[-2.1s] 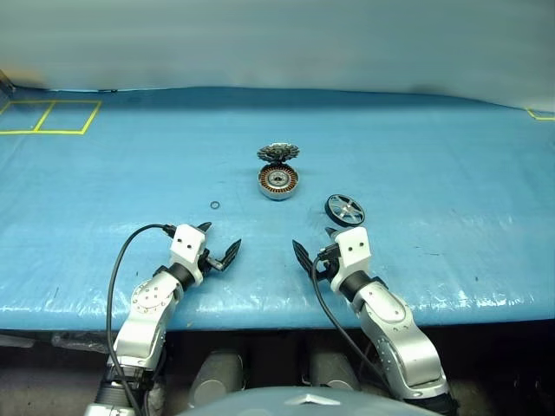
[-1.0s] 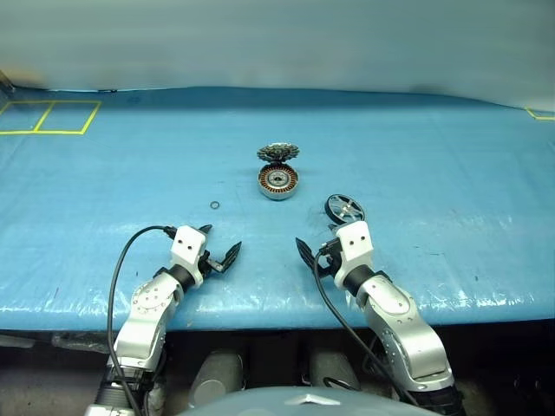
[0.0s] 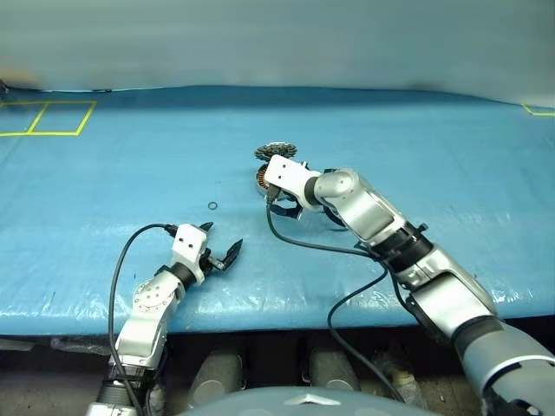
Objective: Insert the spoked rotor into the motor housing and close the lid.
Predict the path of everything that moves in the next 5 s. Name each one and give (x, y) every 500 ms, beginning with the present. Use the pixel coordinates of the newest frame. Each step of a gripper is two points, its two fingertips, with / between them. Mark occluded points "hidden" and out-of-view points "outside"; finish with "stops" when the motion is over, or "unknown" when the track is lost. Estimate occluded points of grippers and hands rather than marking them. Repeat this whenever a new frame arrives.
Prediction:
round motor housing: (277, 181) (277, 182) (276, 183) (276, 198) (275, 231) (272, 236) stops
silver motor lid: (277, 153) (276, 153) (275, 155) (277, 175) (283, 206) (273, 207) stops
left gripper: (213, 222)/(243, 239) (215, 225)/(245, 243) (218, 225)/(248, 243) (217, 226)/(247, 243) (216, 227)/(246, 244) (217, 227)/(246, 245) (212, 211)/(241, 227) (206, 195)/(234, 209) (208, 200)/(230, 209) (218, 208)/(226, 212) (247, 223)/(253, 230)
right gripper: (265, 205)/(290, 177) (263, 197)/(284, 170) (263, 194)/(281, 171) (263, 206)/(280, 185) (261, 240)/(279, 217) (255, 245)/(279, 217) (273, 242)/(300, 223) (293, 242)/(321, 231) (294, 242)/(322, 231) (293, 242)/(321, 231) (291, 248)/(319, 235)

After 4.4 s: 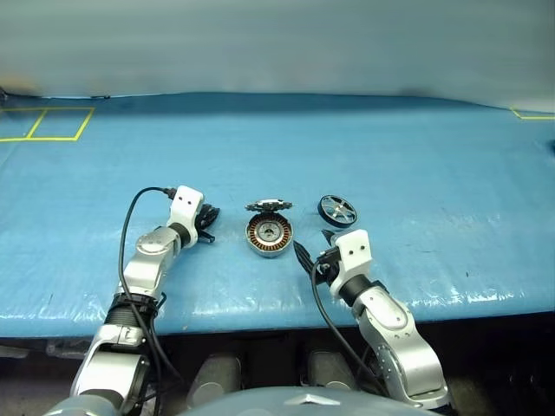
left gripper: (212, 205)/(220, 208) (242, 220)/(248, 226) (271, 234)/(275, 244) (272, 231)/(276, 237) (271, 230)/(275, 234) (263, 236)/(266, 239) (254, 241)/(258, 244) (250, 246)/(253, 248) (253, 251)/(255, 253) (255, 255)/(258, 257) (255, 255)/(258, 257)
right gripper: (293, 241)/(322, 230) (291, 247)/(320, 234) (290, 253)/(317, 239) (286, 254)/(314, 239) (284, 252)/(310, 237) (281, 245)/(298, 234) (279, 237)/(287, 231) (273, 231)/(278, 227) (270, 232)/(274, 228) stops

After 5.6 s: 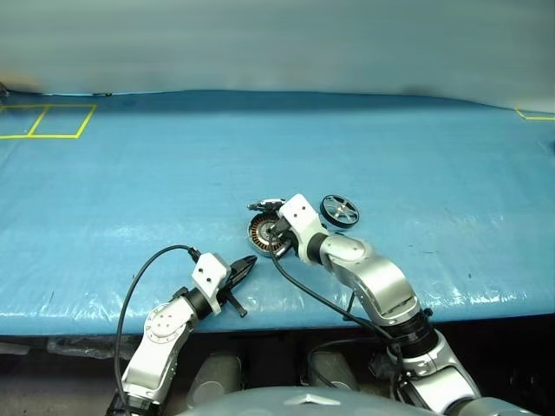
spoked rotor: (341, 212) (341, 212) (341, 212) (341, 212) (339, 213) (337, 213) (323, 222) (292, 248) (269, 231) (276, 225) (275, 228)
right gripper: (267, 231)/(271, 228) (269, 233)/(274, 229) (283, 231)/(287, 227) (332, 219)/(338, 212) (332, 216)/(339, 208) (330, 216)/(336, 210) (318, 226)/(324, 218) (290, 254)/(297, 240) (267, 238)/(273, 225) (273, 232)/(279, 220) (273, 233)/(281, 220)

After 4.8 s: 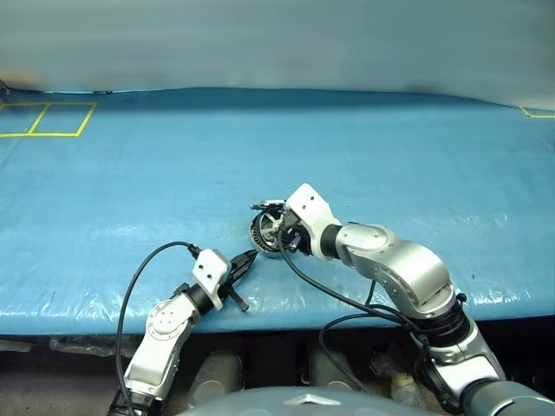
right gripper: (273, 234)/(279, 222) (272, 232)/(284, 217) (300, 227)/(311, 212) (297, 228)/(305, 215) (289, 229)/(295, 220) (281, 230)/(285, 224) (275, 229)/(279, 225) (270, 228)/(274, 224) (266, 226)/(271, 223) (271, 233)/(275, 229) (300, 226)/(304, 222)

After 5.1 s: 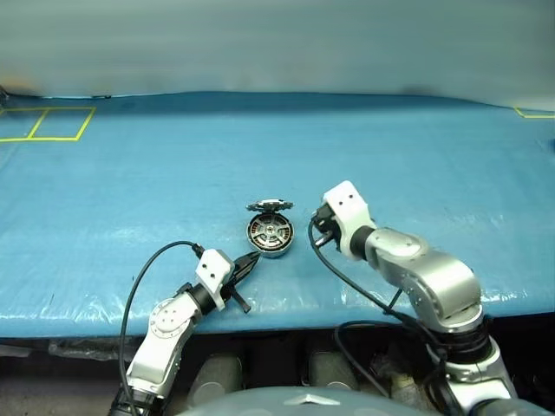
silver motor lid: (271, 205) (271, 205) (271, 225) stops
right gripper: (313, 221)/(317, 217) (284, 179)/(288, 177) (256, 214)/(259, 211) (262, 218)/(274, 206) (268, 222)/(288, 201) (260, 234)/(282, 205) (259, 240)/(273, 211) (260, 232)/(266, 218) (261, 228)/(267, 219) (258, 235)/(277, 211) (259, 232)/(277, 210)

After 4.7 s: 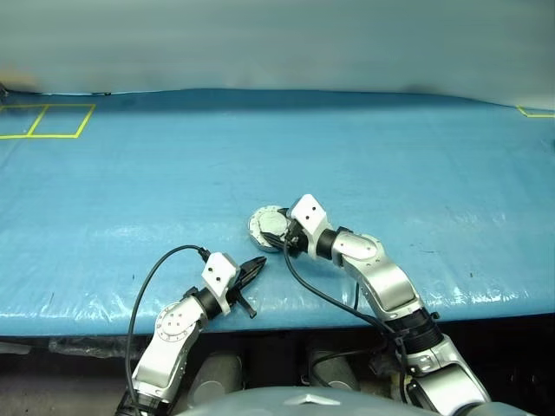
left gripper: (264, 256)/(267, 258) (264, 255)/(267, 258) (264, 255)/(267, 257) (264, 256)/(267, 259) (264, 257)/(266, 260) (264, 257)/(266, 260) (264, 257)/(266, 259) (264, 257)/(266, 259) (264, 257)/(266, 259) (264, 257)/(266, 259) (258, 244)/(261, 245)
right gripper: (260, 232)/(277, 211) (259, 231)/(276, 210) (257, 231)/(275, 210) (256, 231)/(273, 209) stops

